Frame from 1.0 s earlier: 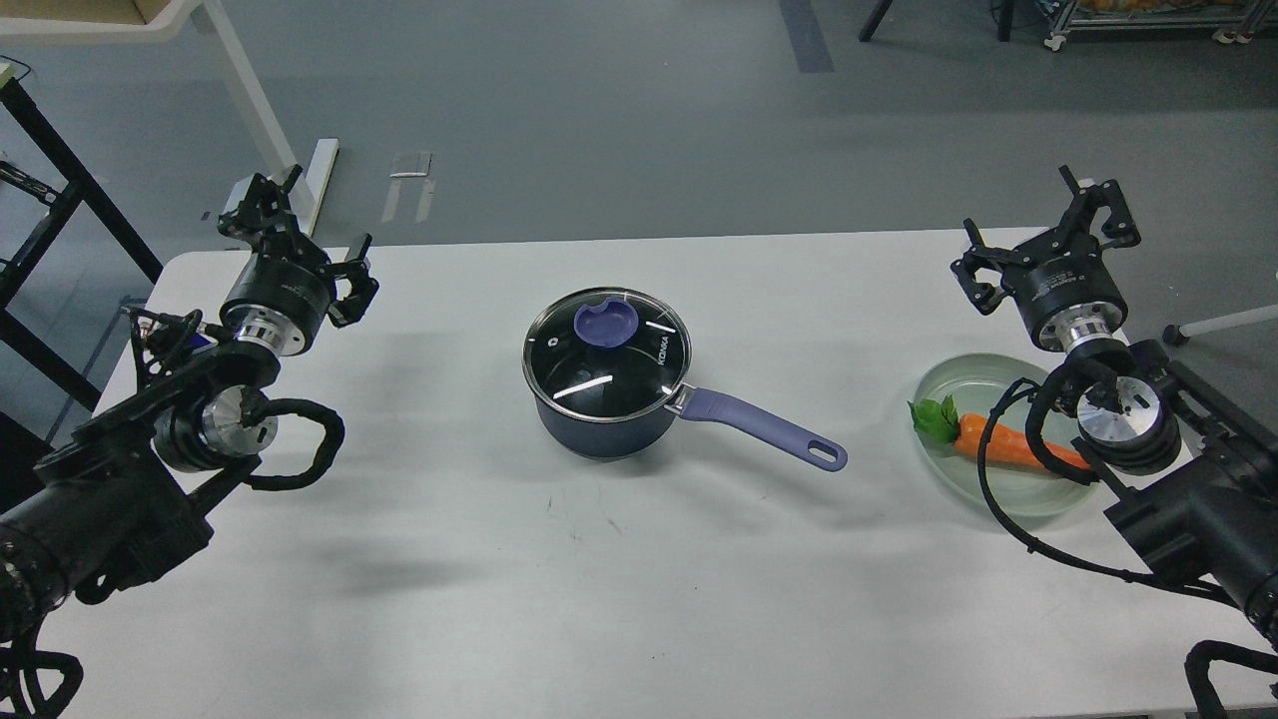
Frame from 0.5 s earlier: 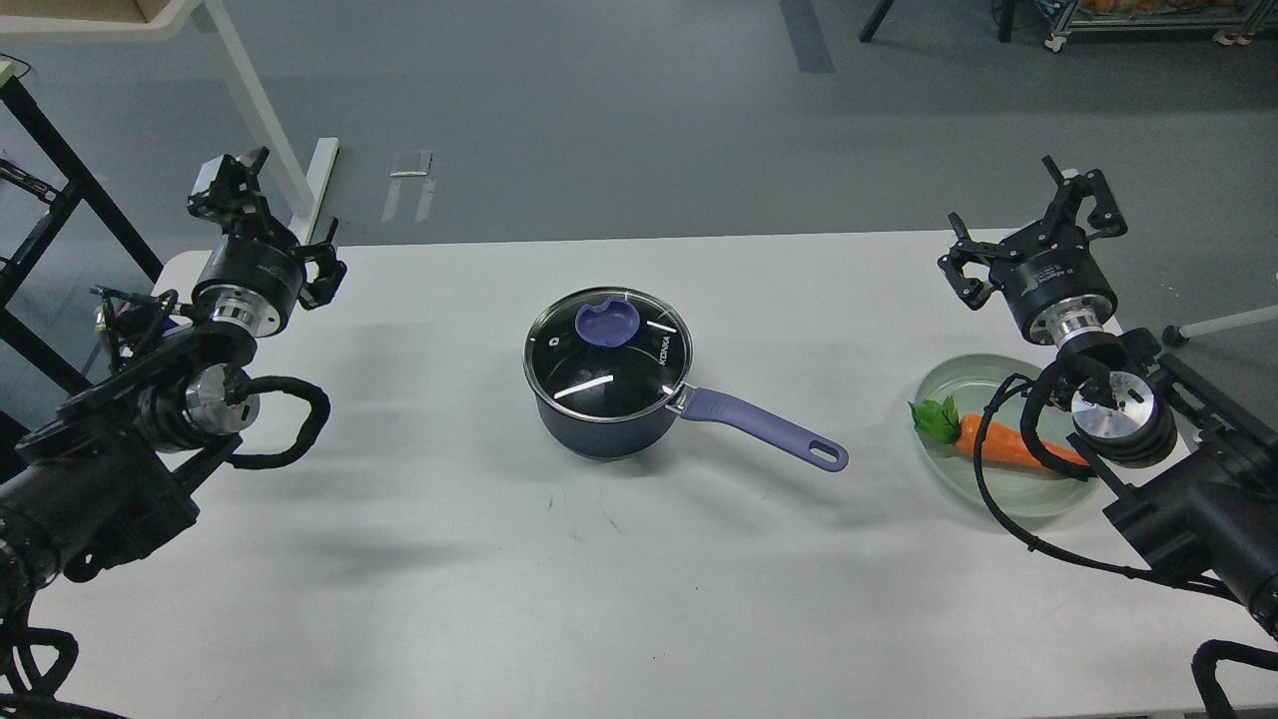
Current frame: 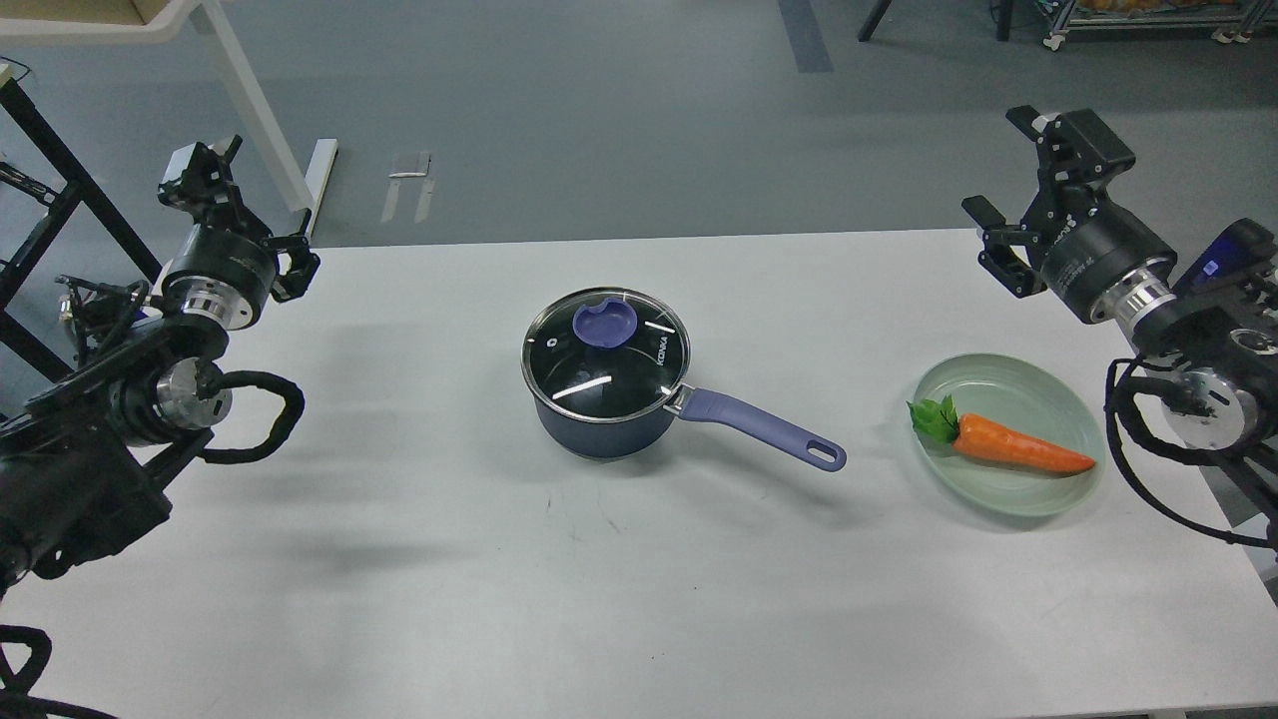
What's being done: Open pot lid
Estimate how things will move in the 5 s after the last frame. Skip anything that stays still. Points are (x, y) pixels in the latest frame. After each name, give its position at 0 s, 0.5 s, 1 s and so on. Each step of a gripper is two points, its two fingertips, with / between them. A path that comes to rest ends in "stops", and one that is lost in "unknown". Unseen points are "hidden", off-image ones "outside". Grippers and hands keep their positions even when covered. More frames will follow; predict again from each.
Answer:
robot's left gripper: (237, 143)/(301, 209) (229, 119)/(295, 188) (223, 112)/(291, 181) (219, 111)/(287, 180) (218, 109)/(286, 177) (205, 106)/(274, 176) (207, 101)/(277, 171) (399, 9)/(412, 87) (613, 188)/(559, 175) (615, 323)/(570, 265) (618, 349)/(576, 289)
robot's right gripper: (1018, 107)/(974, 191) (846, 249)/(898, 247) (740, 384)/(790, 338) (742, 437)/(776, 398) (730, 435)/(759, 401) (736, 445)/(761, 415) (748, 435)/(762, 418) (746, 425)/(760, 410) (743, 432)/(754, 419) stops

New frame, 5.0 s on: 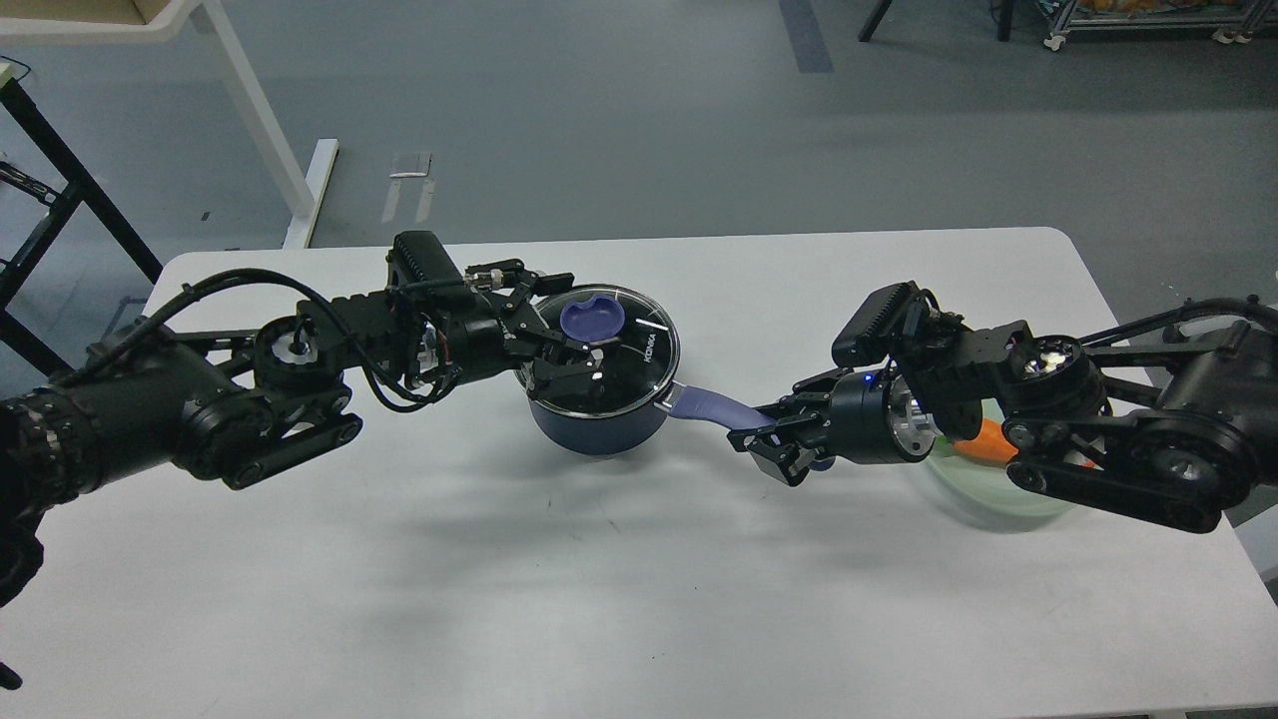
glass lid with purple knob: (595, 350) (591, 354) (543, 334) (385, 286) (249, 386) (258, 399) (269, 413) stops
robot's left gripper: (618, 350)/(577, 290) (614, 358)/(590, 322) (614, 340)/(595, 311) (444, 255)/(418, 235) (267, 372)/(236, 356) (279, 388)/(242, 369) (292, 415)/(240, 388) (275, 374)/(205, 356) (246, 314)/(173, 311) (201, 200)/(143, 232) (230, 137)/(232, 207)
robot's right gripper: (736, 437)/(748, 423) (731, 444)/(743, 430) (731, 444)/(743, 430) (734, 444)/(746, 430) (733, 440)/(745, 426) (738, 440)/(750, 426) (742, 448)/(754, 434) (747, 460)/(772, 431) (741, 465)/(785, 415) (788, 259)/(843, 262) (998, 57)/(983, 142)

